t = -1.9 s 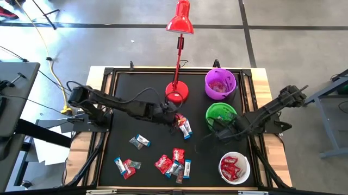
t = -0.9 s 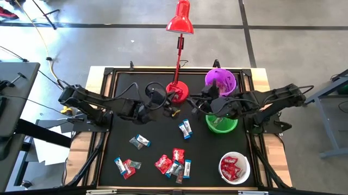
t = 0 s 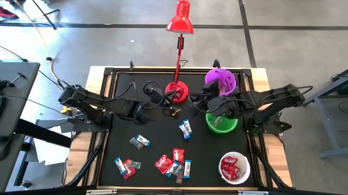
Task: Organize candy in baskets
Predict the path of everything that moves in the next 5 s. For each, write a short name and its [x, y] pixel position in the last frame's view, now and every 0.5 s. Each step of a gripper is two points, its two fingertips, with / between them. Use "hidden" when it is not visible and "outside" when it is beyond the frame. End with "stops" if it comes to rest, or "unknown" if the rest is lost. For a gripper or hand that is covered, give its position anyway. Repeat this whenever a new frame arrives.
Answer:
red candy packet: [177, 92] [178, 93] [178, 95] [178, 96] [197, 117] [233, 164] [234, 169] [231, 166] [229, 164] stops
left gripper: [177, 93]/[176, 90] [178, 94]/[176, 92] [179, 97]/[177, 95] [180, 102]/[177, 98] [171, 105]/[168, 100] [163, 104]/[160, 101] [162, 108]/[160, 104] [157, 127]/[155, 122] [147, 151]/[144, 145] [140, 161]/[136, 156] [141, 159]/[136, 154]
right gripper: [188, 102]/[189, 94] [181, 101]/[183, 94] [180, 99]/[182, 94] [179, 97]/[181, 94] [197, 118]/[198, 116] [230, 163]/[233, 163] [235, 169]/[238, 170] [233, 169]/[239, 171] [232, 168]/[239, 171] [228, 165]/[236, 167] [222, 157]/[231, 159]

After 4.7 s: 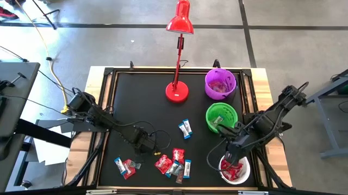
left gripper: [141, 160]/[136, 155] [141, 159]/[136, 154] [141, 150]/[140, 143] [141, 150]/[143, 140] [141, 148]/[144, 138] [141, 145]/[144, 139] [150, 134]/[151, 131] [164, 119]/[163, 116] [173, 99]/[172, 96] [179, 93]/[177, 90] [181, 93]/[180, 91]
right gripper: [225, 163]/[234, 166] [220, 153]/[229, 155] [219, 152]/[228, 154] [221, 157]/[230, 159] [222, 159]/[231, 162] [221, 158]/[230, 161] [214, 145]/[221, 145] [202, 124]/[207, 119] [187, 109]/[190, 103] [181, 101]/[184, 94] [179, 102]/[182, 95]

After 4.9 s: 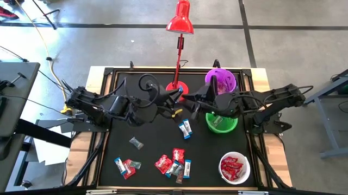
blue and white candy bar: [179, 93] [182, 94] [182, 95] [183, 96] [185, 94] [189, 89] [192, 85] hidden [213, 73] [218, 88] [218, 110]
left gripper: [181, 93]/[179, 90] [183, 94]/[181, 91] [183, 95]/[182, 92] [184, 96]/[182, 93] [179, 94]/[177, 91] [167, 87]/[162, 84] [154, 80]/[146, 79] [134, 78]/[127, 76] [132, 68]/[126, 65] [136, 62]/[130, 60] [139, 64]/[133, 62]
right gripper: [179, 102]/[182, 95] [179, 102]/[183, 94] [180, 101]/[183, 95] [181, 100]/[184, 96] [184, 97]/[185, 94] [187, 92]/[189, 90] [192, 88]/[194, 86] [204, 90]/[206, 89] [210, 77]/[212, 76] [214, 89]/[217, 88] [214, 112]/[217, 111]

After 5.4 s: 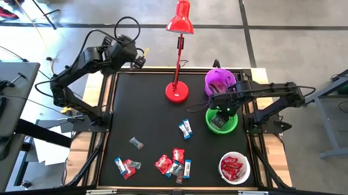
blue and white candy bar: [188, 127] [188, 127] [188, 127] [188, 127] [188, 127] [188, 127] [188, 127] [188, 128] [189, 123] [195, 116] [209, 119]
left gripper: [141, 68]/[134, 67] [146, 90]/[144, 84] [149, 90]/[146, 84] [153, 95]/[149, 90] [155, 103]/[151, 98] [155, 102]/[151, 97] [155, 102]/[151, 97] [155, 102]/[151, 97] [155, 102]/[151, 97] [154, 102]/[150, 97] [151, 101]/[147, 97]
right gripper: [215, 123]/[218, 124] [203, 118]/[210, 123] [188, 123]/[195, 129] [181, 126]/[189, 128] [180, 127]/[189, 127] [183, 131]/[190, 127] [184, 131]/[190, 128] [185, 130]/[189, 128] [186, 125]/[188, 124] [190, 119]/[194, 118] [201, 122]/[207, 123]

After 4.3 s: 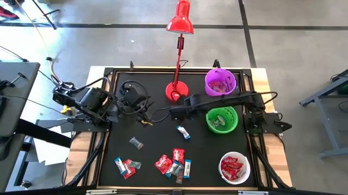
blue and white candy bar: [189, 115] [203, 118] [218, 121] stops
left gripper: [155, 102]/[151, 97] [152, 101]/[148, 97] [149, 101]/[145, 96] stops
right gripper: [186, 118]/[189, 116] [197, 121]/[202, 121] [208, 124]/[215, 126] [204, 126]/[212, 130] [190, 129]/[197, 135] [180, 133]/[187, 139] [180, 133]/[187, 139] [181, 131]/[189, 136] [179, 132]/[187, 138] [177, 134]/[185, 138] [176, 136]/[185, 136]

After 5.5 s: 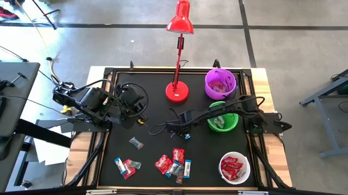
blue and white candy bar: [183, 132] [183, 132] [183, 129] [188, 120] [199, 120] [218, 122] [223, 123] [223, 124] [223, 125] hidden hidden
left gripper: [148, 101]/[144, 96] [148, 101]/[144, 97] [148, 102]/[144, 97] [148, 103]/[144, 98] [147, 104]/[143, 99] [146, 103]/[142, 99] [146, 101]/[142, 97] [145, 102]/[142, 98] [145, 104]/[141, 99] [143, 111]/[140, 105] [141, 116]/[138, 111]
right gripper: [173, 137]/[184, 136] [175, 137]/[181, 135] [177, 134]/[180, 132] [182, 126]/[185, 124] [193, 125]/[196, 124] [211, 126]/[214, 127] [213, 127]/[219, 129] [204, 134]/[210, 136] [196, 142]/[202, 144] [188, 153]/[195, 156] [180, 162]/[186, 165]

